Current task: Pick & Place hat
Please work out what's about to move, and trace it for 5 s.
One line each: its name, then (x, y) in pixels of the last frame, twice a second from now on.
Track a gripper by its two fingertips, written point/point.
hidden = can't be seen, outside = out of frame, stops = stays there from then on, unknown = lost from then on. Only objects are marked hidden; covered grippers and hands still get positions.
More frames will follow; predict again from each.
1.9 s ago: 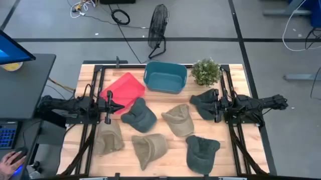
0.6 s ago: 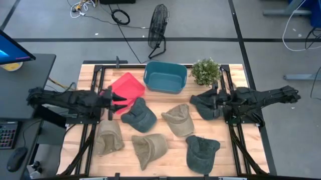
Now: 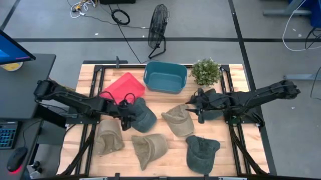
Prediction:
dark green cap: (139, 116) (140, 116) (146, 107) (124, 91) (125, 89) (125, 91) (126, 93) (126, 93) (125, 93) (125, 95) (124, 96)
robot's left gripper: (135, 116)/(136, 121) (135, 118)/(136, 121) (139, 109)/(140, 109) (121, 92)/(122, 92) (126, 92)/(126, 92) (127, 95)/(128, 95) (132, 90)/(136, 93) (116, 83)/(119, 85) (116, 92)/(116, 92) (119, 91)/(119, 91) (131, 86)/(132, 88)
robot's right gripper: (185, 110)/(185, 104) (185, 110)/(185, 104) (185, 110)/(185, 104) (185, 110)/(185, 104) (185, 110)/(185, 104) (185, 110)/(185, 104) (185, 110)/(185, 104) (185, 110)/(185, 105) (186, 110)/(185, 105) (185, 110)/(185, 104) (194, 107)/(195, 102)

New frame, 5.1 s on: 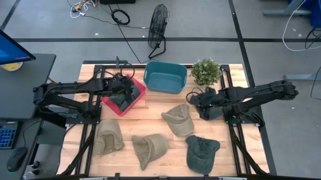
dark green cap: (207, 104) (207, 104) (206, 104) (198, 104) (180, 100) (172, 101) (171, 103) (169, 102) (156, 100) (132, 93) (123, 93)
teal plastic bin: (165, 77) (165, 77) (165, 77) (165, 77) (163, 76) (160, 73) stops
robot's left gripper: (132, 85)/(134, 88) (135, 82)/(138, 87) (135, 82)/(138, 87) (137, 84)/(139, 89) (148, 91)/(148, 95) (155, 97)/(154, 105) (161, 101)/(160, 109) (159, 107)/(159, 108) (150, 101)/(150, 102) (128, 93)/(129, 94) (121, 96)/(121, 97)
robot's right gripper: (198, 107)/(199, 102) (201, 105)/(204, 100) (202, 106)/(203, 103) (195, 106)/(195, 105) (175, 101)/(175, 100) (168, 106)/(168, 105) (168, 108)/(168, 107) (166, 107)/(165, 105) (171, 105)/(170, 99) (174, 101)/(174, 95) (174, 101)/(174, 95)

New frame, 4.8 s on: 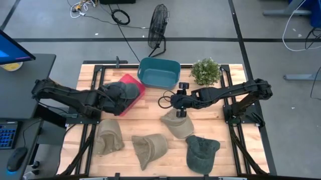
robot's left gripper: (120, 94)/(120, 94) (124, 98)/(126, 99) (127, 99)/(131, 103) (122, 93)/(122, 94) (121, 102)/(121, 102) (124, 102)/(124, 102) (136, 100)/(137, 101) (142, 105)/(143, 110) (144, 107)/(145, 112) (144, 107)/(146, 112) (146, 116)/(147, 121)
robot's right gripper: (174, 101)/(174, 95) (173, 101)/(174, 95) (173, 101)/(174, 95) (173, 101)/(174, 95) (173, 102)/(174, 96) (178, 113)/(178, 108) (188, 133)/(188, 128) (197, 154)/(198, 149) (199, 157)/(199, 151) (197, 154)/(198, 149) (198, 155)/(198, 155)

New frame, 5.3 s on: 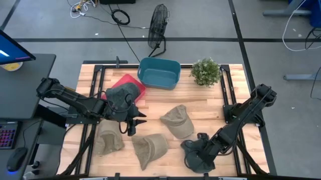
dark green cap: (198, 156) (182, 146) (169, 136) (164, 134) (162, 134) (161, 135) (154, 128) (138, 107) (129, 98) (124, 95) (123, 95)
robot's left gripper: (146, 116)/(147, 121) (149, 118)/(149, 123) (155, 114)/(155, 120) (158, 116)/(157, 124) (158, 120)/(157, 125) (156, 123)/(156, 123) (149, 122)/(149, 122) (131, 99)/(131, 99) (117, 86)/(117, 86) (117, 90)/(117, 90) (114, 89)/(116, 93)
robot's right gripper: (197, 155)/(197, 155) (186, 149)/(185, 149) (173, 141)/(173, 141) (169, 138)/(169, 138) (167, 135)/(167, 135) (168, 132)/(166, 130) (170, 135)/(167, 129) (172, 138)/(169, 132) (172, 136)/(169, 129) stops

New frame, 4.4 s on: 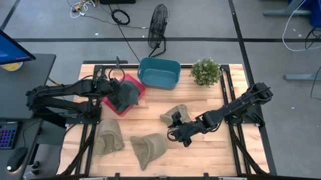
robot's left gripper: (118, 88)/(118, 88) (114, 90)/(116, 92) (120, 83)/(123, 87) (123, 90)/(123, 90) (118, 97)/(118, 97) (121, 98)/(121, 98) (130, 98)/(130, 98) (140, 108)/(141, 111) (146, 107)/(147, 112) stops
robot's right gripper: (171, 134)/(168, 127) (171, 134)/(168, 127) (171, 134)/(168, 127) (171, 134)/(168, 127) (171, 134)/(168, 127) (171, 134)/(168, 127) (170, 134)/(168, 127) (173, 132)/(172, 125) (172, 124)/(172, 117) (172, 120)/(172, 119) (171, 116)/(171, 115)

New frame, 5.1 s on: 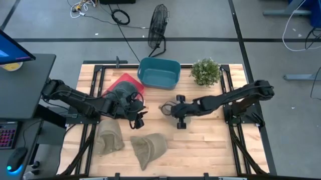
beige cap: (176, 112) (170, 90) (163, 67) (164, 69) (169, 70) (172, 72) stops
teal plastic bin: (159, 73) (159, 73) (159, 73) (160, 73) (167, 75) stops
robot's left gripper: (146, 108)/(147, 112) (146, 111)/(148, 115) (147, 112)/(148, 117) (147, 113)/(148, 117) (147, 115)/(148, 119) (147, 116)/(147, 121) (147, 128)/(146, 133) (146, 139)/(144, 144) (147, 140)/(145, 144) (152, 140)/(150, 144) (151, 136)/(148, 143)
robot's right gripper: (171, 113)/(171, 113) (163, 90)/(163, 90) (161, 74)/(161, 74) (163, 76)/(163, 76) (168, 78)/(167, 77) (168, 85)/(167, 80) (169, 103)/(168, 97) (173, 118)/(172, 112) (175, 128)/(174, 121) (176, 132)/(175, 125) (176, 132)/(175, 125)

